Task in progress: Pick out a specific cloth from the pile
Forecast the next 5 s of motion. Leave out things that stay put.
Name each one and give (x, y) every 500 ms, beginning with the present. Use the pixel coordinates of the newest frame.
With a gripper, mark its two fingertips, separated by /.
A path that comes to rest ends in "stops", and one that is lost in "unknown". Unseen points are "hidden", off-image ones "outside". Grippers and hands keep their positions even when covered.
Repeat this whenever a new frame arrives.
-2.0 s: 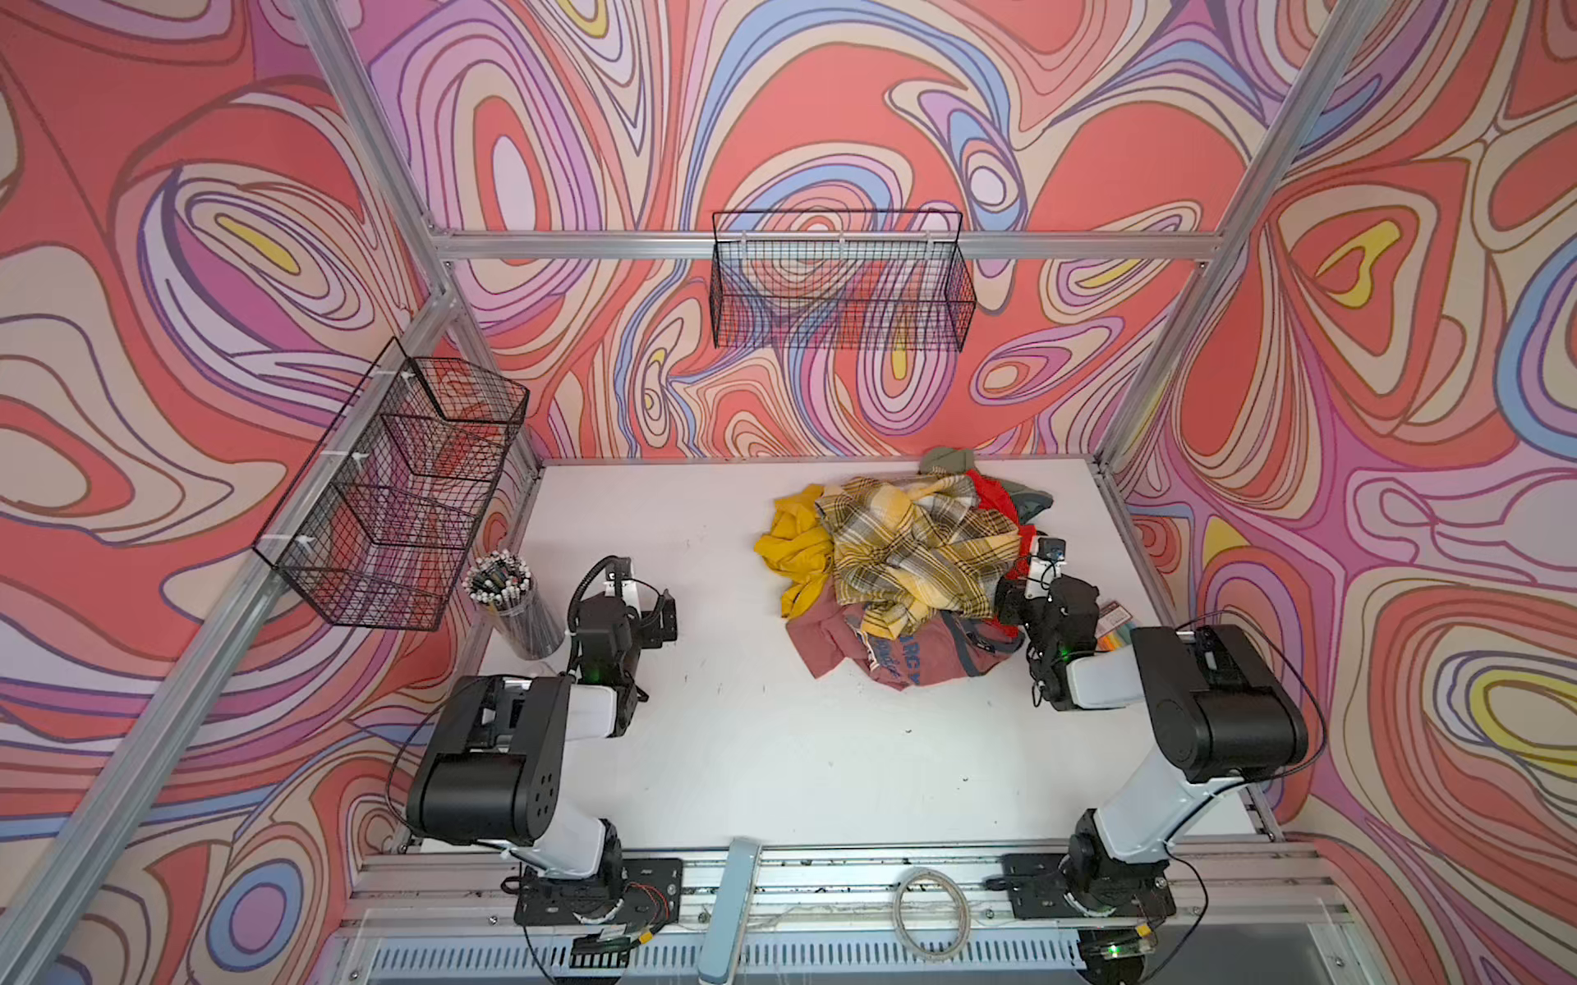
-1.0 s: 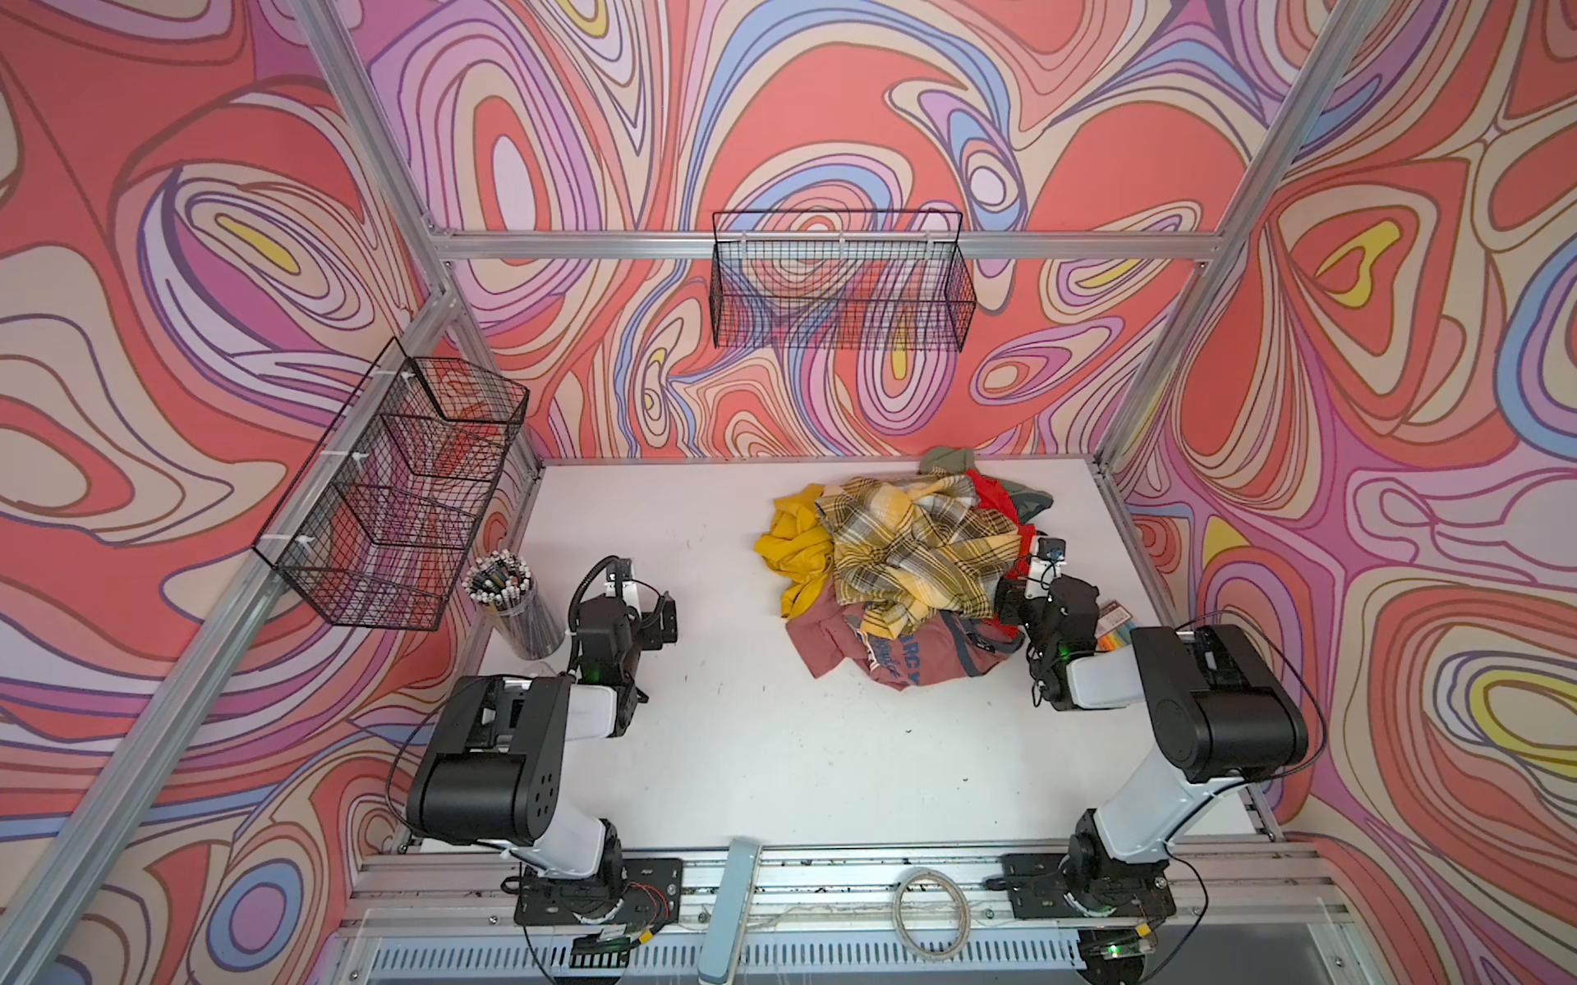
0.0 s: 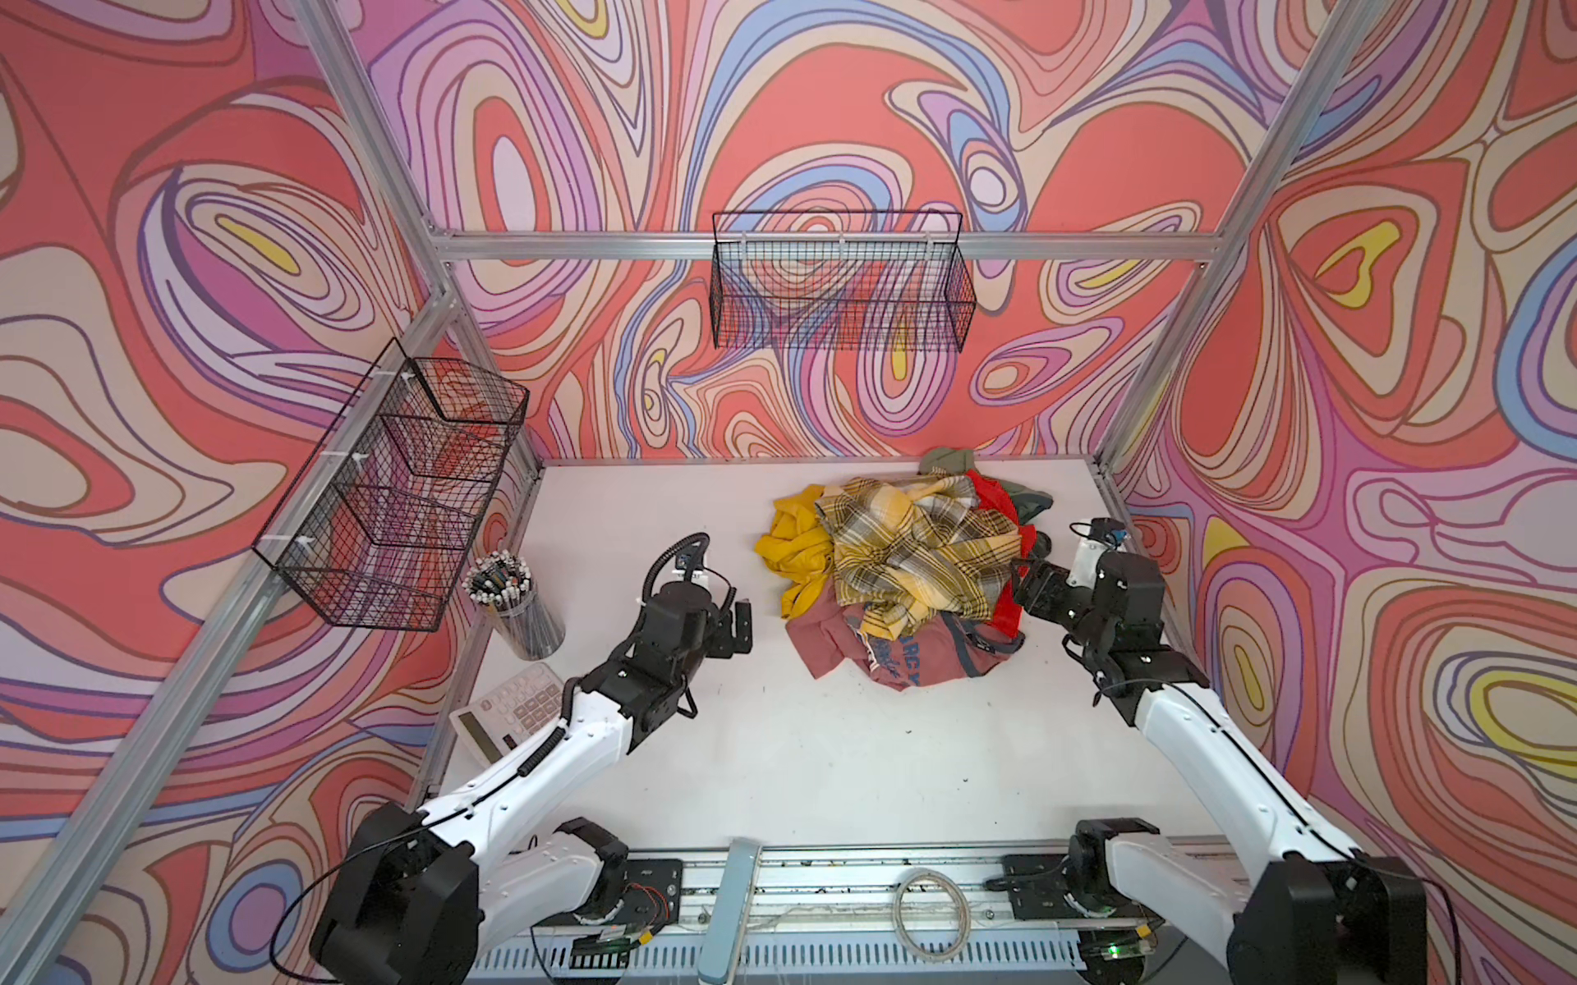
robot's left gripper: (682, 599)/(745, 602) (676, 610)/(739, 612) (670, 617)/(733, 616) (667, 625)/(731, 625) (670, 628)/(733, 631) (754, 609)/(809, 630) (854, 614)/(893, 639) (884, 607)/(921, 627) (907, 615)/(910, 616) (900, 619)/(904, 621) (883, 624)/(886, 625)
robot's right gripper: (1012, 561)/(1049, 574) (927, 659)/(959, 665) (900, 669)/(934, 671) (906, 662)/(906, 662) (917, 624)/(917, 624) (917, 593)/(917, 593) (905, 600)/(905, 600) (908, 597)/(908, 597) (908, 598)/(908, 598) (929, 577)/(957, 584) (910, 585)/(937, 594)

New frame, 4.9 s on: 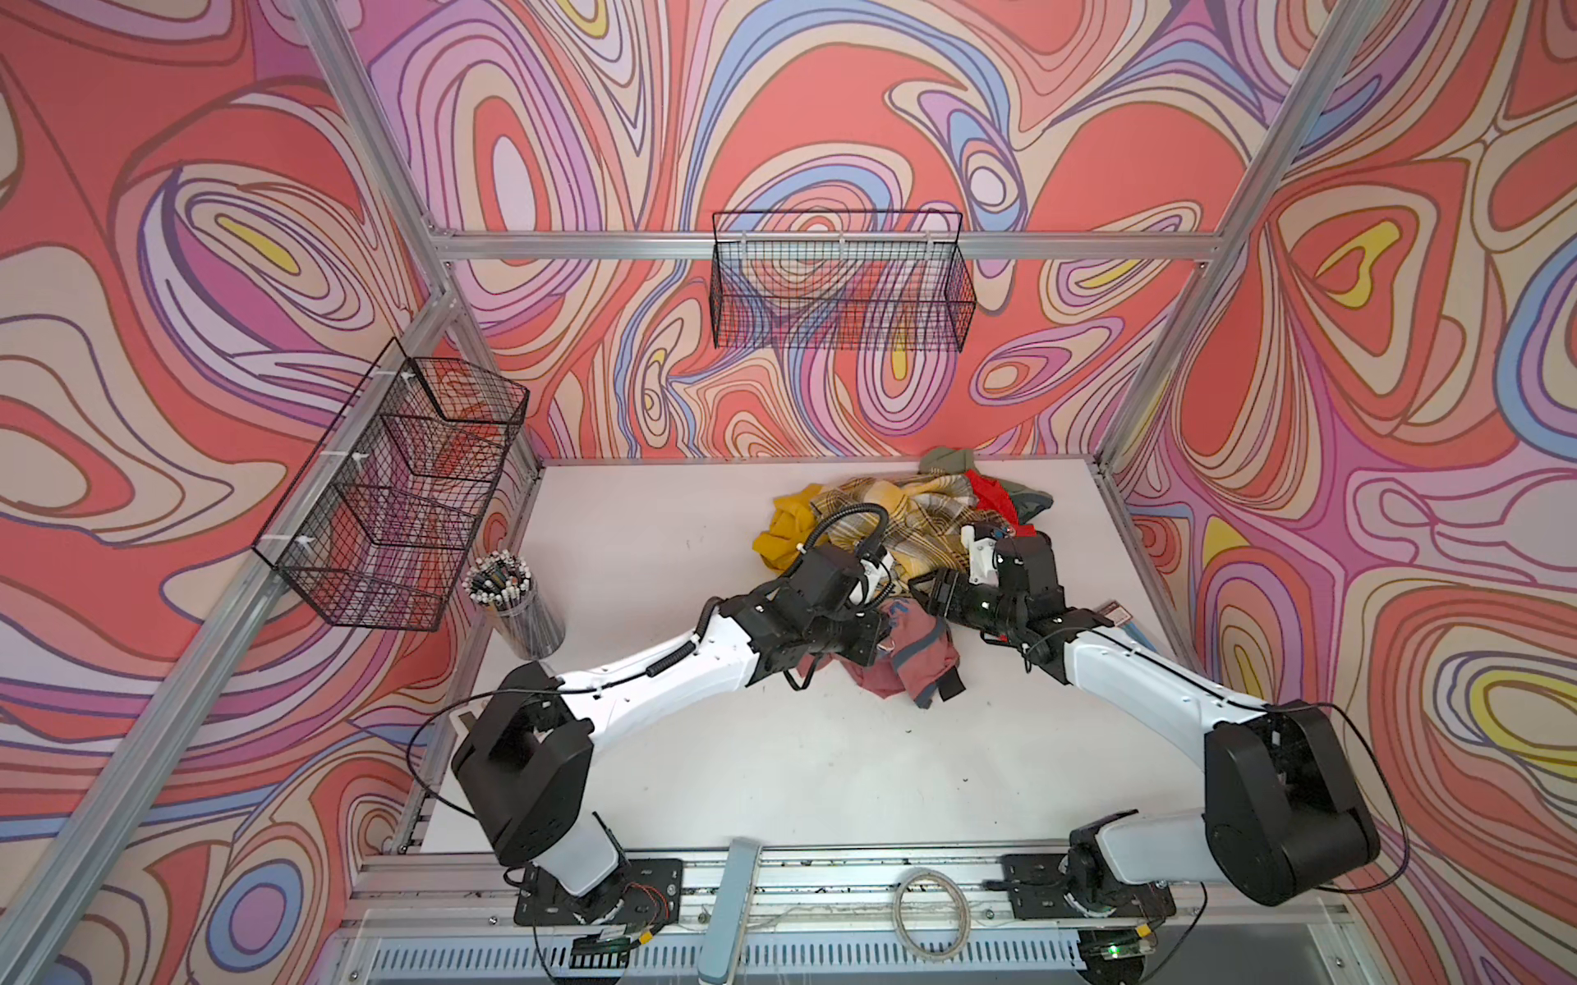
faded red shirt with blue-gray trim: (897, 648) (872, 634) (860, 619) (833, 589) (736, 566) (666, 604) (653, 648) (663, 658) (671, 670) (673, 680) (674, 685)
robot's left gripper: (886, 629)/(889, 630) (870, 610)/(874, 612) (856, 555)/(860, 557) (804, 500)/(809, 503) (718, 451)/(724, 453) (638, 507)/(643, 508) (630, 541)/(635, 541) (642, 563)/(646, 563) (656, 664)/(661, 663) (641, 732)/(690, 710) (623, 672)/(694, 658)
robot's right gripper: (910, 584)/(937, 592) (916, 585)/(943, 596) (915, 590)/(947, 602) (917, 594)/(951, 605) (923, 592)/(957, 601) (933, 590)/(969, 598) (939, 591)/(974, 600) (942, 603)/(977, 611) stops

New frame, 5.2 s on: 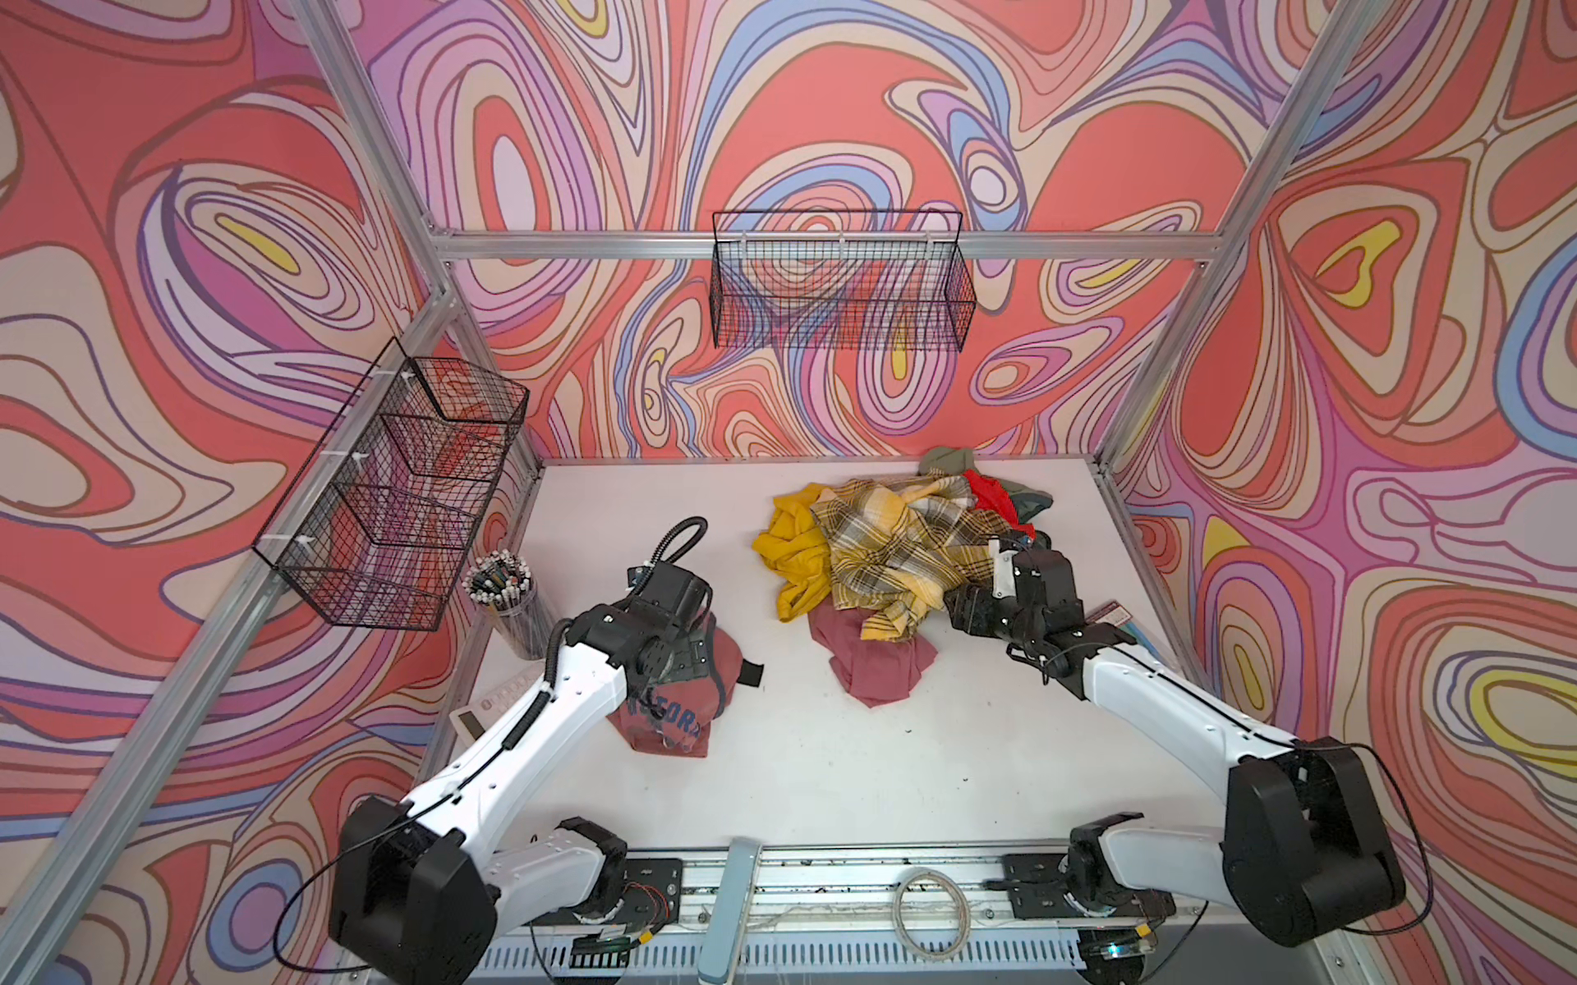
faded red shirt with blue-gray trim: (675, 687) (676, 689) (680, 685) (685, 647) (658, 579) (663, 574) stops
robot's left gripper: (618, 667)/(687, 656) (648, 695)/(710, 687) (676, 691)/(688, 689) (670, 651)/(679, 649) (648, 585)/(657, 583) (658, 574)/(666, 573) (660, 576)/(668, 576) (658, 583)/(676, 583) (639, 568)/(689, 565) (636, 583)/(699, 581) (610, 595)/(675, 591)
robot's right gripper: (947, 596)/(984, 601) (951, 591)/(992, 594) (960, 587)/(1003, 588) (968, 585)/(1012, 587) (972, 588)/(1016, 589) (981, 589)/(1027, 589) (982, 587)/(1029, 585) (980, 587)/(1027, 586) (980, 584)/(1028, 582) stops

